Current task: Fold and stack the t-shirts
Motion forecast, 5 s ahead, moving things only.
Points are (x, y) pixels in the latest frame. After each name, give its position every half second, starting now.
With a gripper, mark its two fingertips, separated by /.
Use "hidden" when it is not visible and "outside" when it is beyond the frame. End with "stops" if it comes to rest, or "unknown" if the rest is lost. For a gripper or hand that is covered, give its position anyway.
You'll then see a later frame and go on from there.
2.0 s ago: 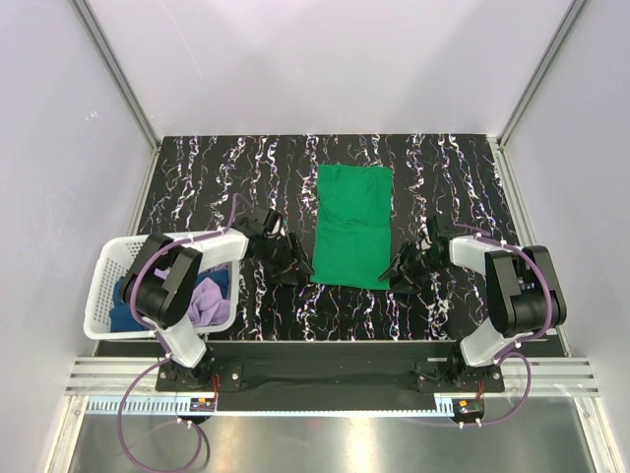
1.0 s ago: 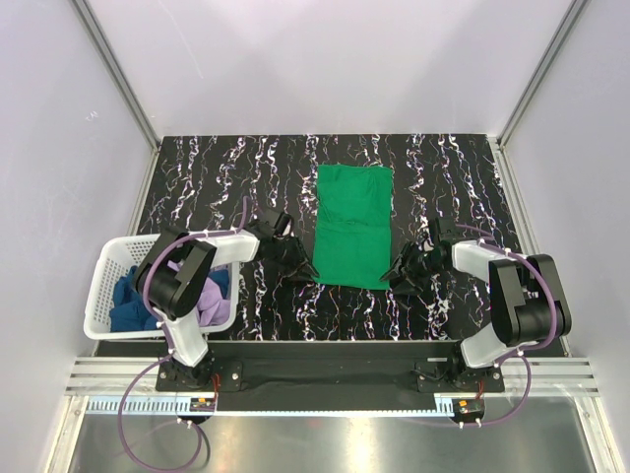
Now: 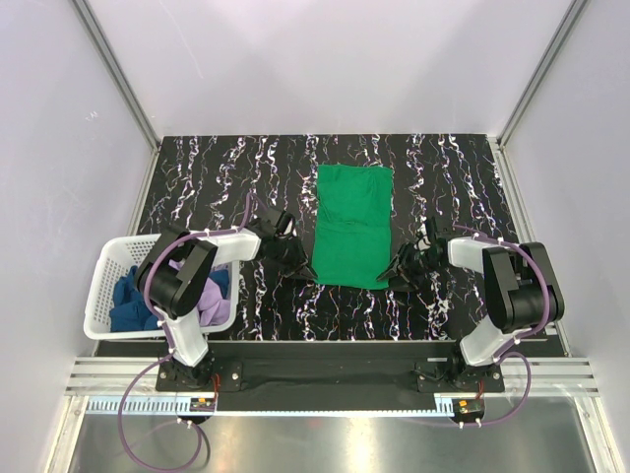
green t-shirt: (352, 228) (352, 228) (348, 239) (345, 264) (345, 267) (345, 254) (342, 236) (337, 221) (334, 210) (324, 203) (323, 203)
robot's left gripper: (315, 277)/(316, 277) (315, 277)/(316, 277) (311, 285)/(311, 285) (307, 321)/(308, 321) (308, 316)/(308, 316) (311, 258)/(312, 258) (314, 215)/(315, 215) (308, 197)/(308, 197) (305, 199)/(305, 199) (284, 201)/(288, 198) (263, 184)/(284, 166)
robot's right gripper: (378, 280)/(386, 289) (382, 282)/(386, 287) (383, 289)/(383, 289) (386, 315)/(386, 315) (391, 313)/(391, 313) (380, 257)/(380, 257) (374, 211)/(374, 211) (360, 188)/(360, 188) (358, 180)/(358, 180) (338, 163)/(347, 173) (344, 170)/(351, 177)

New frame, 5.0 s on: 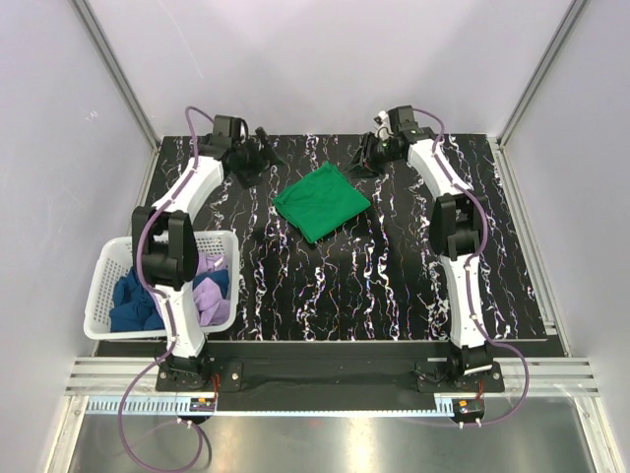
green t-shirt: (323, 203) (323, 203) (331, 221) (329, 267) (328, 279) (328, 279) (328, 279) (328, 276) (329, 273) (333, 269) (335, 267)
robot's left gripper: (266, 181)/(286, 164) (321, 205)/(326, 202) (313, 232)/(318, 229) (301, 285)/(315, 283) (283, 253)/(304, 250) (277, 262)/(301, 262) (283, 253)/(297, 252) (292, 249)/(294, 249) (297, 238)/(301, 238) (286, 234)/(301, 232) (298, 222)/(310, 219)
robot's right gripper: (343, 172)/(349, 177) (340, 192)/(340, 192) (348, 220)/(348, 220) (366, 282)/(367, 283) (351, 242)/(365, 247) (352, 240)/(361, 242) (352, 240)/(358, 242) (355, 238)/(355, 238) (361, 239)/(361, 239) (371, 236)/(374, 238) (362, 228)/(370, 232)

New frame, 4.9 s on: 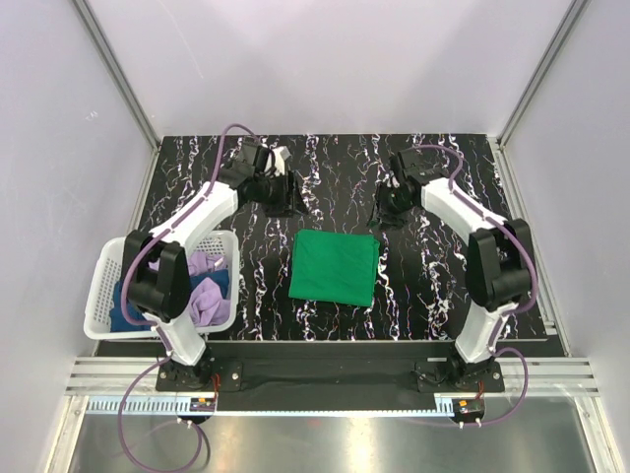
green t-shirt: (335, 267) (341, 264) (345, 262) (345, 262) (342, 261) (361, 243) (398, 212) (443, 177) (456, 167) (463, 162) (465, 160)
robot's left gripper: (294, 216)/(307, 214) (301, 242)/(311, 239) (287, 237)/(304, 235) (291, 293)/(307, 290) (285, 291)/(301, 288) (282, 289)/(299, 286) (280, 293)/(297, 292) (274, 288)/(290, 290) (270, 292)/(286, 295) stops
robot's right gripper: (367, 227)/(377, 230) (370, 246)/(374, 248) (377, 234)/(400, 242) (373, 245)/(395, 253) (368, 243)/(384, 252) (382, 236)/(382, 236) (423, 184)/(423, 184) (472, 158)/(472, 158) (481, 146)/(481, 146) (492, 145)/(492, 145) (483, 141)/(512, 142)

